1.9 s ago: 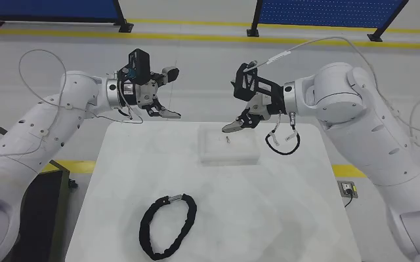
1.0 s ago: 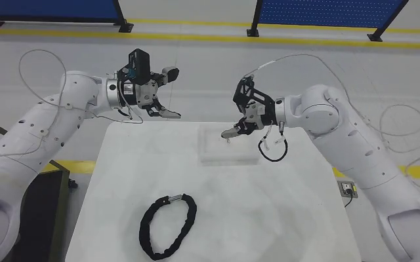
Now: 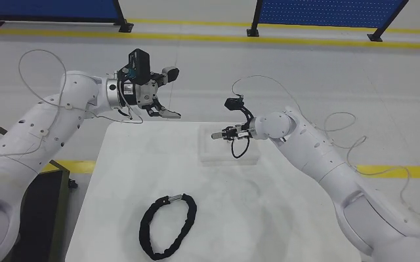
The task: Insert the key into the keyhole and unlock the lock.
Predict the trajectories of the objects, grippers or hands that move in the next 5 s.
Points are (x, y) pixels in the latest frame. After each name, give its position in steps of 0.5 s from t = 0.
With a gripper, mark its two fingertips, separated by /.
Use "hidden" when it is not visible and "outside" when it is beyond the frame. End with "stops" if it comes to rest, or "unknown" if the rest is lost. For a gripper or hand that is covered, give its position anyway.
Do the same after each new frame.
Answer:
small metal key: (228, 140) hidden hidden hidden hidden hidden hidden hidden hidden hidden (217, 138)
robot's right gripper: (211, 137)/(234, 132) (210, 138)/(235, 136) (210, 138)/(235, 136) (210, 141)/(238, 137) (212, 141)/(240, 136) (222, 139)/(231, 138) (221, 141)/(227, 140) (225, 141)/(226, 141) (226, 134)/(226, 134) (229, 138)/(229, 138) (218, 135)/(219, 135)

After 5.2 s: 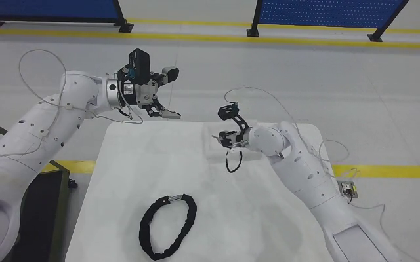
small metal key: (217, 138) (219, 149) (221, 156) stops
robot's left gripper: (177, 69)/(182, 117) (177, 69)/(182, 117) (177, 69)/(182, 117) (175, 84)/(180, 127) (168, 135)/(168, 174) (167, 158)/(165, 196) (167, 158)/(165, 196) (163, 169)/(164, 208) (170, 175)/(173, 214) (175, 185)/(177, 208) (177, 193)/(177, 194)
robot's right gripper: (217, 140)/(217, 140) (219, 156)/(220, 155) (224, 159)/(224, 159) stops

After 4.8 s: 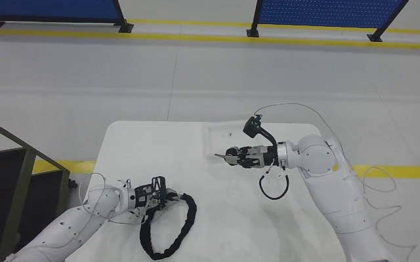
small metal key: (221, 156) (221, 156) (219, 166) (220, 178) (218, 190) (214, 191) (212, 187) (212, 186) (207, 185) stops
black chain lock: (168, 226) (171, 221) (177, 206) (175, 189) (175, 186) (182, 186) (187, 185) stops
robot's left gripper: (176, 192)/(177, 197) (180, 190)/(180, 190) (181, 188)/(181, 189) (177, 176)/(177, 176) (176, 174)/(176, 175) (189, 173)/(189, 174) (194, 170)/(194, 170) (194, 170)/(194, 171) stops
robot's right gripper: (224, 159)/(224, 159) (224, 159)/(224, 159) (222, 166)/(222, 165) (223, 183)/(223, 182) (223, 183)/(223, 182) (216, 191)/(216, 190) (217, 191)/(217, 190) (216, 190)/(216, 189) (206, 189)/(207, 188) stops

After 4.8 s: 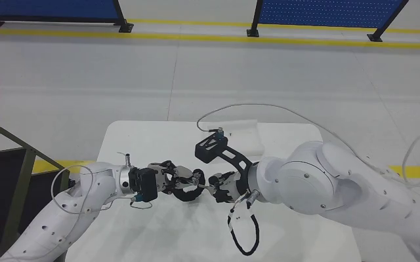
small metal key: (205, 187) (205, 187) (205, 187) (204, 186) (201, 185) (199, 184) (197, 183) (197, 178) hidden hidden hidden
robot's left gripper: (195, 173)/(195, 173) (197, 174)/(197, 175) (198, 174)/(198, 175) (199, 175)/(199, 176) (199, 175)/(199, 176) (202, 176)/(202, 177) (202, 177)/(202, 178) (197, 171)/(197, 172) (195, 167)/(195, 168) (194, 164)/(194, 164) (195, 161)/(195, 162)
robot's right gripper: (209, 190)/(209, 190) (209, 189)/(210, 189) (209, 191)/(210, 190) (209, 189)/(209, 189) (208, 189)/(209, 189) (207, 188)/(207, 187) (204, 187)/(205, 187) (186, 198)/(220, 168) (200, 202)/(225, 157) (201, 207)/(220, 157) (206, 198)/(217, 144)

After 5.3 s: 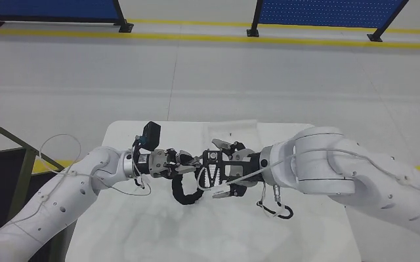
small metal key: (198, 162) (201, 165) (201, 166) hidden hidden hidden (204, 168) (203, 169) (200, 177) (201, 183) (201, 184)
black chain lock: (188, 183) (190, 185) (192, 185) (192, 185) (192, 186) (193, 187) (199, 192) (198, 193) (195, 195) stops
robot's left gripper: (196, 160)/(196, 160) (200, 163)/(200, 163) (202, 163)/(202, 164) (200, 165)/(200, 165) (202, 168)/(202, 169) (203, 168)/(203, 169) (205, 170)/(205, 170) (194, 167)/(194, 168) (188, 176)/(188, 177) (192, 148)/(190, 184) (190, 88)/(192, 133)
robot's right gripper: (216, 201)/(216, 143) (212, 204)/(207, 148) (209, 208)/(202, 153) (216, 195)/(206, 142) (206, 174)/(204, 161) (203, 164)/(203, 163) (206, 167)/(206, 166) (205, 186)/(218, 148) (213, 186)/(226, 141) (220, 168)/(228, 123) (230, 132)/(235, 89)

